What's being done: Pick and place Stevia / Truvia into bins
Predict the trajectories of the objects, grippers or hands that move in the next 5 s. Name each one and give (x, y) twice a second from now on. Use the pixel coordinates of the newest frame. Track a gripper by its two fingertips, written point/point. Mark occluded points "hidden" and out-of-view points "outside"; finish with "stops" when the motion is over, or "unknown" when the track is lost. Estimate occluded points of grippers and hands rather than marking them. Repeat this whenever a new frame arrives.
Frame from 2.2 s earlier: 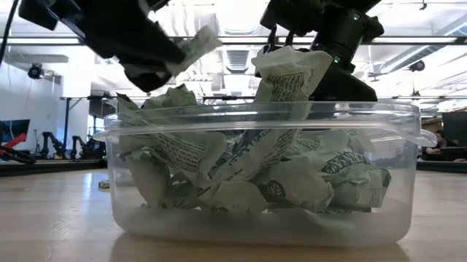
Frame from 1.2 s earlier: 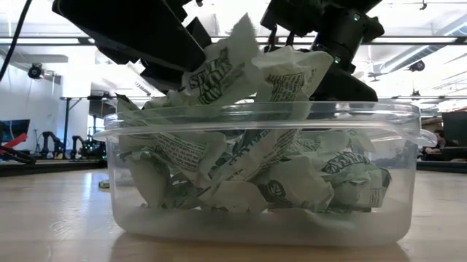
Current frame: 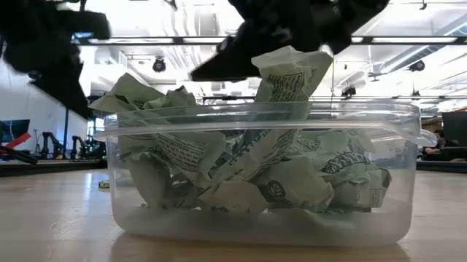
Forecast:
crumpled green stevia packet: hidden hidden hidden hidden hidden (255, 61) (281, 73) (314, 88) (346, 103) stops
robot's left gripper: (95, 111)/(96, 113) (80, 129)/(81, 133) (74, 134)/(74, 138) (77, 136)/(78, 140) (77, 138)/(77, 142) (115, 118)/(117, 121) (124, 138)/(125, 140) (126, 136)/(127, 138) (127, 140)/(131, 145) (128, 172)/(131, 178) (133, 174)/(133, 174)
robot's right gripper: (198, 77)/(196, 78) (144, 146)/(143, 144) (136, 181)/(137, 177) (154, 180)/(154, 180) (212, 132)/(212, 132) (270, 79)/(270, 79) (299, 62)/(299, 63) (369, 60)/(367, 61) (358, 59)/(324, 71) (334, 77)/(322, 78) (333, 84)/(331, 83)

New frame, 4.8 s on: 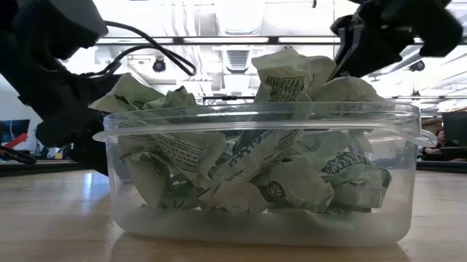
crumpled green stevia packet: (131, 103) (131, 103) (131, 103) (132, 106) (152, 103) (147, 105) stops
crumpled green stevia packet: (346, 103) (346, 103) (346, 103) (350, 111) (352, 121) stops
crumpled green stevia packet: hidden hidden (226, 69) (261, 106) (241, 140) stops
long twisted green stevia packet: (273, 119) (273, 119) (273, 119) (275, 127) (272, 135) (271, 131) stops
robot's left gripper: (129, 176)/(130, 178) (178, 126)/(178, 126) (218, 78)/(217, 78) (252, 111)/(252, 110) (244, 145)/(243, 145) (264, 119)/(252, 109) outside (206, 9)/(204, 2) (162, 20)/(157, 11) (132, 43)/(125, 35) (121, 40)/(115, 34)
robot's right gripper: (327, 86)/(324, 85) (345, 90)/(343, 88) (345, 89)/(343, 88) (345, 89)/(343, 88) (345, 90)/(343, 88) (345, 90)/(343, 88) (330, 72)/(328, 71) (323, 29)/(320, 30) (332, 25)/(329, 28) (354, 42)/(351, 44) (359, 55)/(357, 57)

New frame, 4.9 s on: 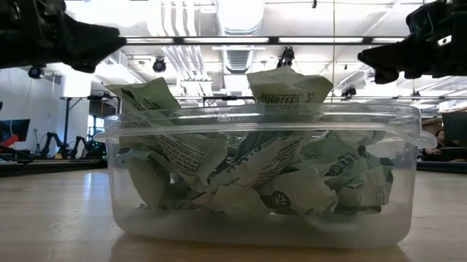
robot's left gripper: (124, 40)/(118, 34) (115, 50)/(106, 45) (116, 65)/(108, 62) stops
robot's right gripper: (359, 56)/(357, 58) (359, 63)/(356, 64) (357, 79)/(355, 80) (358, 97)/(356, 98) stops

